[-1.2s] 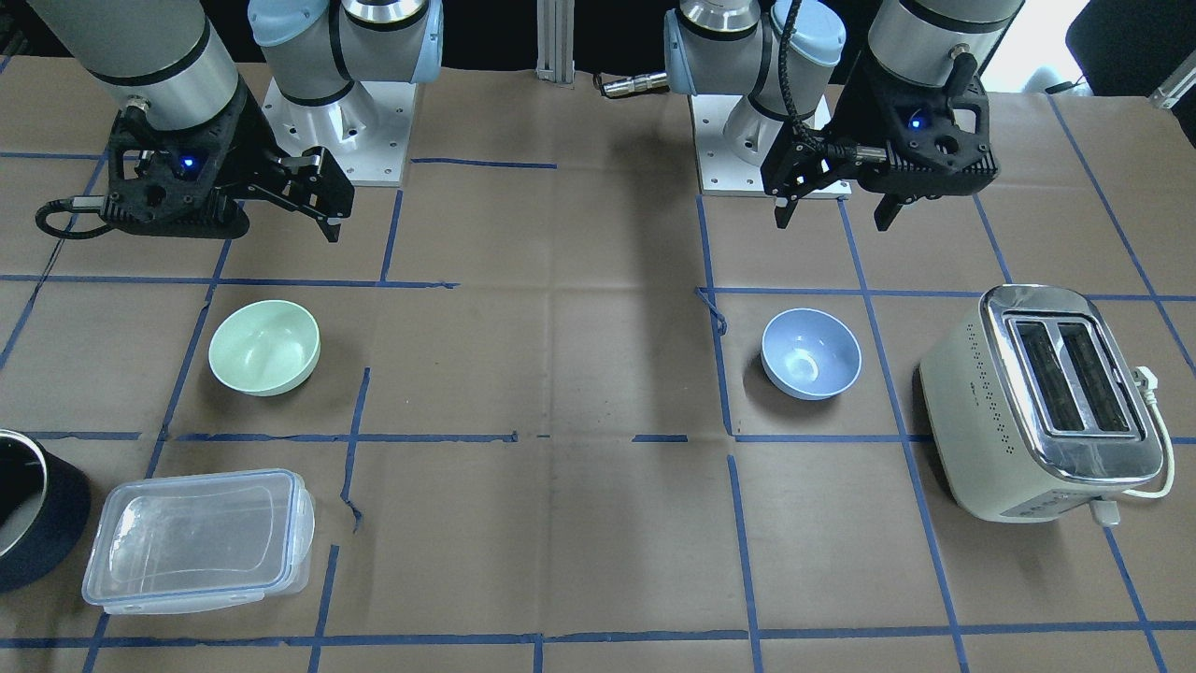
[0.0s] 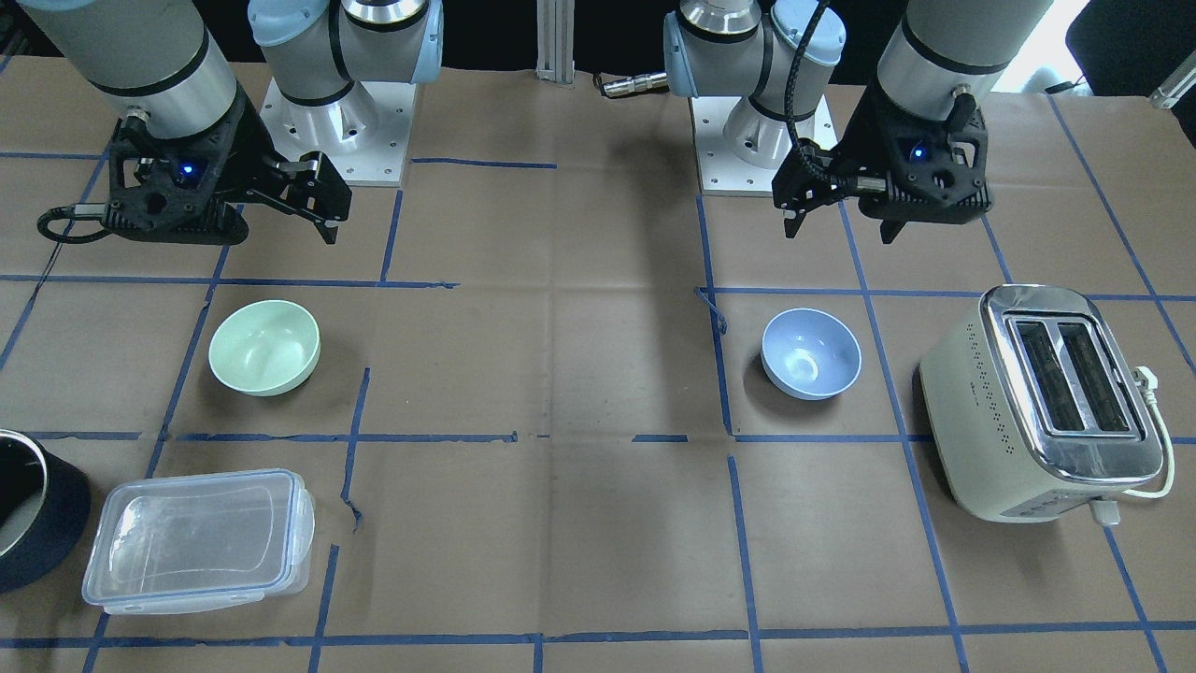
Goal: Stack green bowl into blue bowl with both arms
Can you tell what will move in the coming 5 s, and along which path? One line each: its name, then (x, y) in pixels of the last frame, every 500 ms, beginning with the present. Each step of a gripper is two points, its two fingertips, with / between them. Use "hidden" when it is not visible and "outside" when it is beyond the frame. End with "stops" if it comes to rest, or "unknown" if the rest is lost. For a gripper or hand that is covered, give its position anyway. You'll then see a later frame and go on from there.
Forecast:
green bowl: (263, 348) (263, 348) (263, 348) (263, 348) (263, 348) (263, 348) (264, 348) (268, 352) (253, 338) (248, 325) (294, 339)
blue bowl: (811, 353) (811, 353) (811, 353) (811, 353) (801, 357) (741, 378) (679, 400) (594, 421) (559, 430) stops
robot's left gripper: (876, 240)/(790, 235) (830, 304)/(757, 299) (798, 353)/(735, 348) (791, 368)/(732, 364) (765, 353)/(755, 353) (742, 358)/(739, 358) (620, 393)/(617, 393) (523, 414)/(520, 413) (518, 413)/(509, 411) (538, 398)/(491, 387) (682, 332)/(598, 315)
robot's right gripper: (330, 236)/(236, 232) (276, 226)/(185, 227) (181, 235)/(97, 240) (189, 275)/(111, 278) (231, 336)/(162, 336) (266, 353)/(201, 353) (263, 352)/(209, 352) (236, 355)/(224, 355) (215, 351)/(211, 351) (173, 312)/(170, 312) (163, 293)/(160, 293)

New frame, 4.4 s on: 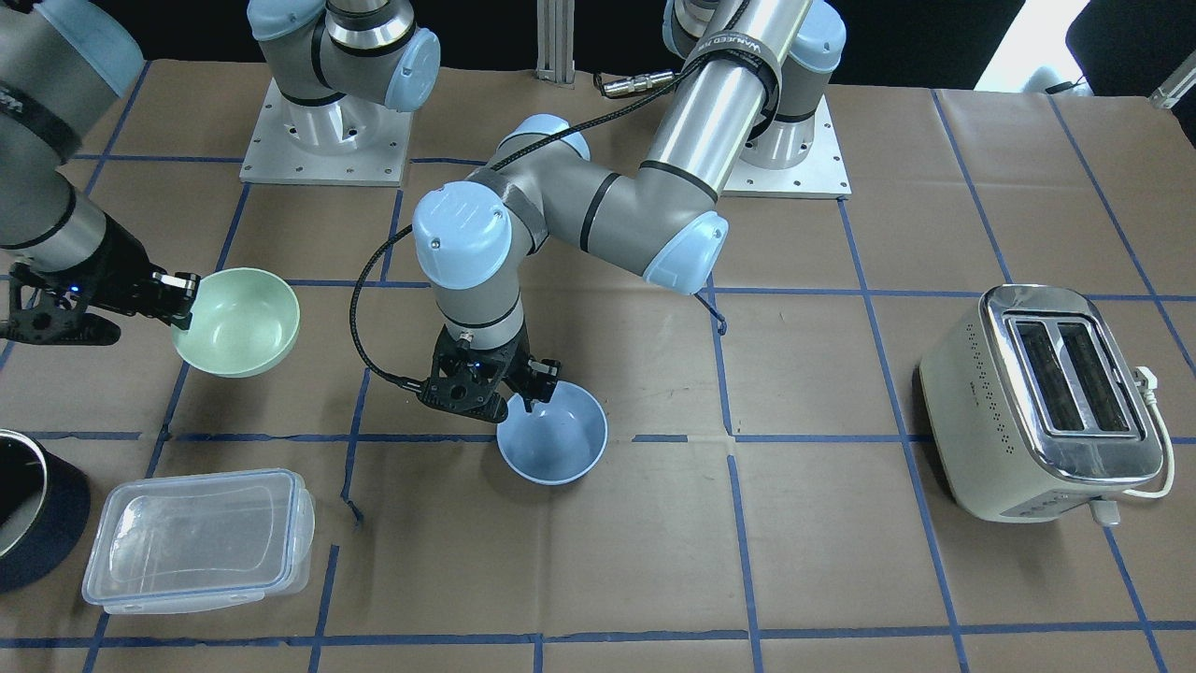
green bowl: (235, 322) (282, 335) (328, 348) (433, 369) (545, 390) (562, 403) (558, 413) (553, 423) stops
robot's left gripper: (526, 404)/(494, 397) (629, 355)/(550, 337) (795, 281)/(703, 269) (823, 262)/(731, 253) stops
robot's right gripper: (189, 325)/(185, 325) (150, 289)/(146, 289) (263, 340)/(259, 340) (445, 377)/(441, 377) (516, 381)/(512, 380) (504, 412)/(500, 412) (504, 411)/(500, 411) (521, 415)/(472, 409) (493, 374)/(415, 365) (392, 259)/(306, 253) (363, 214)/(273, 207)

